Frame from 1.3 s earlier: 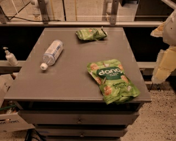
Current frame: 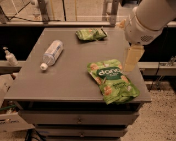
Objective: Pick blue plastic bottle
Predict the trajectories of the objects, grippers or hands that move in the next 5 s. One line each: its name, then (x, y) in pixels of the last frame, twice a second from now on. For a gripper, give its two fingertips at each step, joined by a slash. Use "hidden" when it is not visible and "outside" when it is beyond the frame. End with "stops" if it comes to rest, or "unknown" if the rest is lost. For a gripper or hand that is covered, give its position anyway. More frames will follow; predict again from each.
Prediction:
robot gripper: (115, 26)/(125, 73) (103, 26)/(118, 71) (90, 26)/(110, 69) (82, 27)/(107, 69) (70, 32)/(98, 69) (55, 40)/(87, 68) (40, 47)/(76, 68) (40, 46)/(77, 66) (39, 44)/(76, 62) (38, 43)/(73, 58) (35, 44)/(70, 57)

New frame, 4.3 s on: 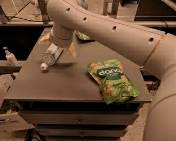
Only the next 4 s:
clear plastic bottle with blue label: (52, 54) (52, 54) (52, 54) (50, 55) (48, 55) (48, 53) (47, 49) (47, 44) (49, 38)
robot gripper: (39, 42)/(75, 59) (36, 44)/(71, 58) (34, 45)/(68, 57) (38, 48)/(62, 56) (42, 50)/(57, 55) (42, 49)/(57, 55) (42, 45)/(57, 52) (43, 40)/(57, 48) (46, 33)/(59, 44)

